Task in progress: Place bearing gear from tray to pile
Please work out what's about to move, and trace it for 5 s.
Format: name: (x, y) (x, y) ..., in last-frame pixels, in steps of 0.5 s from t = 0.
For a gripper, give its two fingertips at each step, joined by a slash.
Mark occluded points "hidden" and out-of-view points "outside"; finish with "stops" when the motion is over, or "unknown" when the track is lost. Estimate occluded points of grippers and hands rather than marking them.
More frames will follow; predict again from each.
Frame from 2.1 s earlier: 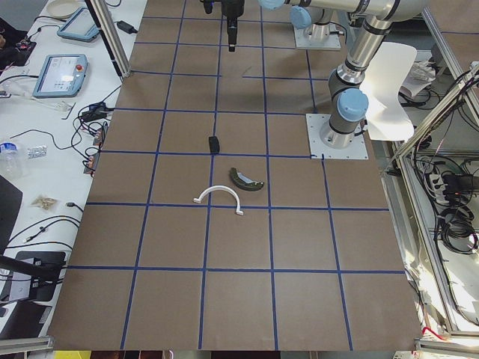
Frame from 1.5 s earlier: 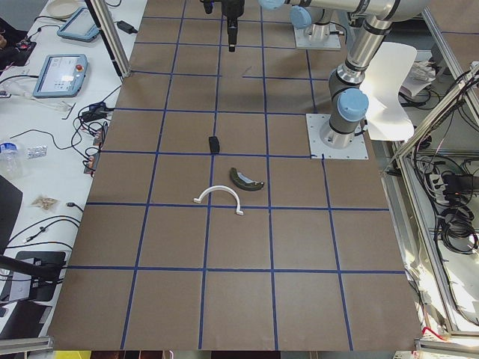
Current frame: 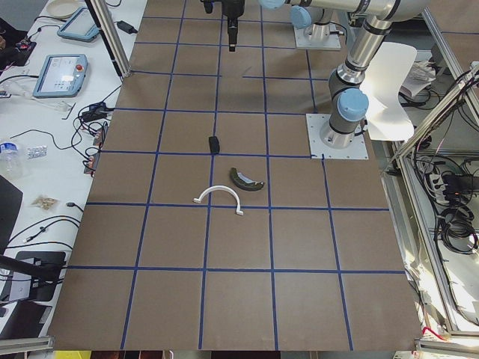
robot's left gripper: (232, 52)/(232, 37) (232, 52)/(232, 37) (232, 52)/(232, 37) (232, 52)/(232, 37) (232, 52)/(232, 37) (232, 52)/(232, 37) (232, 53)/(231, 38) (230, 56)/(230, 42) (232, 72)/(232, 57) (238, 98)/(238, 84) (246, 110)/(245, 96)
robot's right gripper: outside outside outside outside outside (232, 22)/(233, 19) (234, 54)/(236, 51) (240, 77)/(242, 74) (242, 83)/(244, 80) (237, 78)/(242, 70) (234, 52)/(238, 42)

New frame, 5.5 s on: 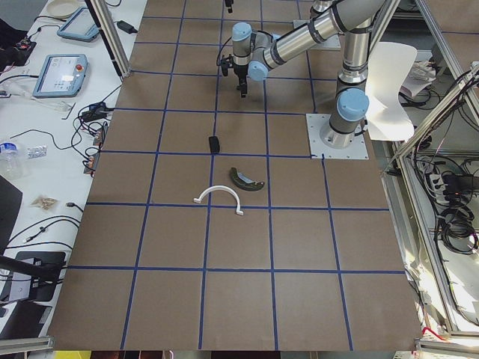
small black bearing gear: (239, 88) (239, 88) (239, 88) (239, 88) (238, 88) (236, 97) (238, 123) (240, 149) (241, 154) stops
robot's left gripper: (244, 99)/(242, 87) (243, 97)/(241, 84) (241, 98)/(240, 86) (239, 96)/(239, 89) (237, 93)/(237, 90) (234, 97)/(234, 93) (232, 124)/(232, 120) (240, 151)/(240, 147) (240, 158)/(241, 153) (239, 160)/(240, 145) (234, 133)/(235, 117)
robot's right gripper: (235, 15)/(237, 6) outside outside outside outside outside outside outside outside outside outside

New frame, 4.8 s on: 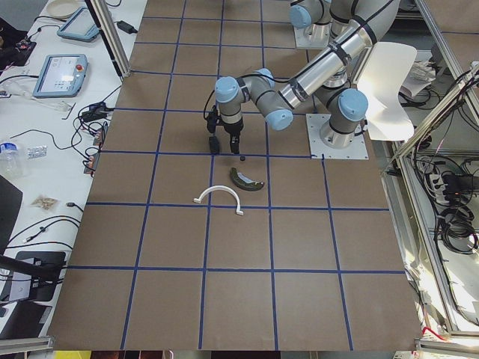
small black bearing gear: hidden hidden hidden hidden hidden hidden (228, 61) (235, 77) (236, 80) (237, 84) (237, 86)
robot's left gripper: (236, 149)/(237, 132) (234, 103)/(233, 87) (233, 64)/(233, 49) (236, 57)/(236, 42) (236, 56)/(236, 42) (235, 56)/(234, 42) (235, 56)/(234, 42) (235, 56)/(234, 42) (234, 57)/(234, 43) (233, 67)/(232, 53) (233, 92)/(232, 79)
robot's right gripper: outside outside outside outside (228, 6)/(230, 4) (229, 36)/(230, 34) (231, 66)/(233, 63) (239, 79)/(241, 76) (238, 81)/(242, 75) (229, 59)/(236, 50) (228, 25)/(232, 16)

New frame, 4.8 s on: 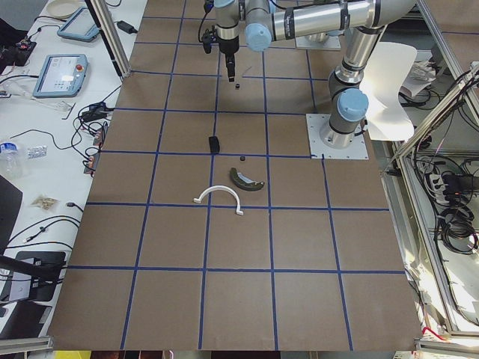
small black bearing gear: (237, 86) (237, 86) (237, 86) (237, 86) (237, 86) (237, 86) (236, 89) (232, 102) (240, 128) (244, 152) (240, 160)
robot's left gripper: (232, 84)/(231, 70) (237, 97)/(236, 84) (242, 93)/(241, 81) (243, 93)/(241, 81) (240, 93)/(239, 81) (238, 91)/(237, 85) (234, 89)/(234, 85) (231, 103)/(231, 98) (241, 130)/(241, 125) (246, 154)/(246, 148) (242, 161)/(242, 155)
robot's right gripper: (228, 38)/(234, 29) (230, 5)/outside outside outside stops

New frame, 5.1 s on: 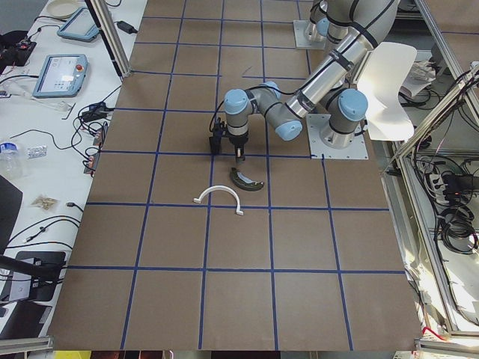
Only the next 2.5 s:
robot's left gripper: (240, 161)/(241, 156) (239, 164)/(239, 152) (232, 151)/(233, 135) (230, 97)/(228, 81) (239, 61)/(239, 46) (230, 55)/(231, 41)

